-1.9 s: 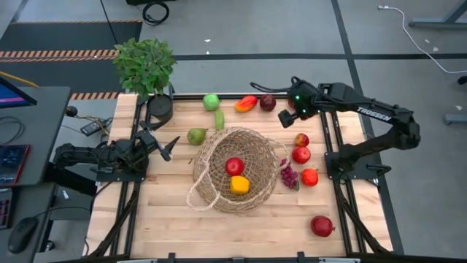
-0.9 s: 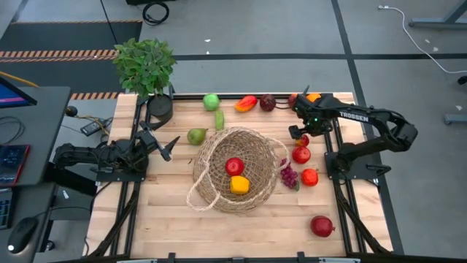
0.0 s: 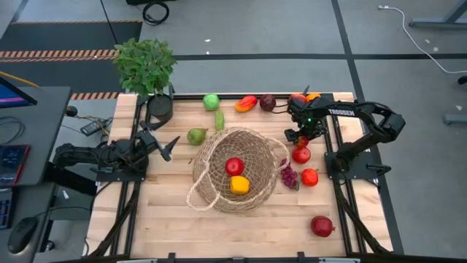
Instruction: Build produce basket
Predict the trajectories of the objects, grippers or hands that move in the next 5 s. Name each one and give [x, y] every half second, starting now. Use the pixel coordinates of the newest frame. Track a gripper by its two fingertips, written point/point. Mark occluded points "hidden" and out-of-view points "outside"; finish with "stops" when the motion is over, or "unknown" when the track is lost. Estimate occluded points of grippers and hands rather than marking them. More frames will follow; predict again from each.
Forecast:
small red-yellow apple: [301, 140] [300, 139] [283, 121] [277, 96] [283, 94] [277, 101] [250, 123] [232, 147] [234, 160] [242, 162] [246, 161]
robot's right gripper: [294, 144]/[306, 141] [292, 142]/[303, 140] [276, 122]/[285, 122] [272, 96]/[272, 96] [288, 84]/[278, 81] [295, 102]/[280, 95] [244, 136]/[238, 127] [227, 155]/[227, 141] [230, 183]/[228, 165] [239, 179]/[238, 162] [249, 175]/[248, 160]

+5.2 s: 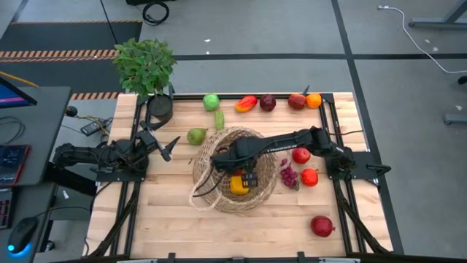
robot's right gripper: [250, 173]/[248, 158] [245, 171]/[244, 156] [254, 176]/[254, 160] [249, 176]/[250, 157] [234, 140]/[240, 120] [262, 103]/[276, 90] [265, 104]/[278, 94] [271, 93]/[281, 88] [262, 97]/[274, 91] [259, 102]/[271, 95] [260, 107]/[272, 100]

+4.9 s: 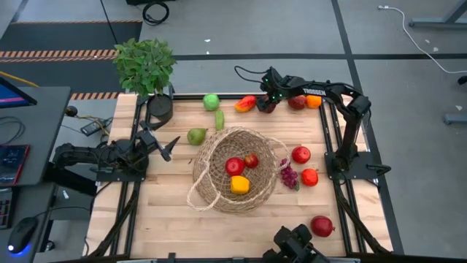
dark red apple: [268, 104] [269, 106] [269, 106] [267, 103] [252, 93] [246, 87] [243, 96] [239, 108] [234, 119] [228, 128] [228, 128]
robot's right gripper: [259, 106]/[272, 99] [261, 109]/[271, 102] [261, 108]/[271, 101] [259, 103]/[269, 97] [248, 88]/[251, 85] [253, 84]/[245, 81] [246, 96]/[237, 92] [248, 111]/[238, 107] [236, 124]/[231, 108] [231, 139]/[225, 118] [228, 140]/[226, 118]

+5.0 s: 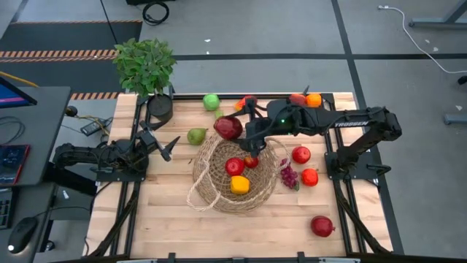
dark red apple: [228, 128] [234, 153] [239, 165] [255, 168] stops
robot's right gripper: [228, 140]/[226, 118] [236, 164]/[234, 146] [232, 174]/[234, 157] [251, 179]/[253, 160] [242, 169]/[246, 150] [251, 121]/[260, 105] [268, 102]/[280, 91] [275, 101]/[287, 93] [286, 89]/[299, 82] [289, 103]/[300, 92] [291, 104]/[300, 93]

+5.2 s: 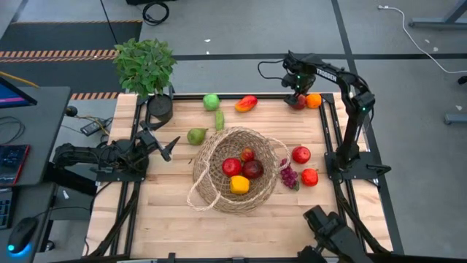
large red-yellow apple: [297, 102] [297, 104] [298, 105] [292, 105] [277, 101] [262, 96] [251, 104] [248, 127] [249, 152] [249, 156] [234, 157]
robot's right gripper: [292, 105]/[301, 94] [291, 106]/[301, 95] [292, 109]/[300, 99] [289, 114]/[297, 106] [274, 109]/[283, 105] [261, 92]/[267, 93] [255, 104]/[251, 103] [252, 136]/[249, 118] [250, 168]/[248, 149] [254, 169]/[252, 148] [236, 168]/[236, 148]

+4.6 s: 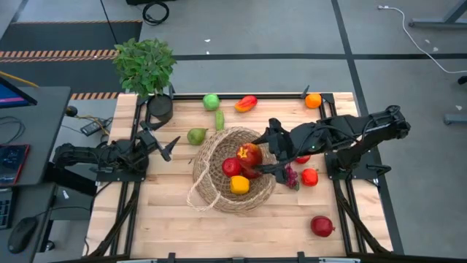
large red-yellow apple: [249, 156] [230, 157] [220, 141] [219, 138] [224, 145] [238, 150] [236, 153] [236, 154] stops
bright red round fruit: [232, 167] [232, 167] [232, 167] [232, 167] [232, 167] [232, 167] [232, 167] [230, 168] [222, 176] [217, 180] [217, 180]
robot's right gripper: [252, 167]/[250, 146] [231, 167]/[231, 147] [218, 146]/[222, 130] [216, 141]/[220, 138] [222, 147]/[230, 143] [237, 159]/[241, 144] [237, 161]/[240, 145] [236, 158]/[241, 140] [228, 150]/[235, 132] [246, 117]/[256, 102] [249, 103]/[256, 90]

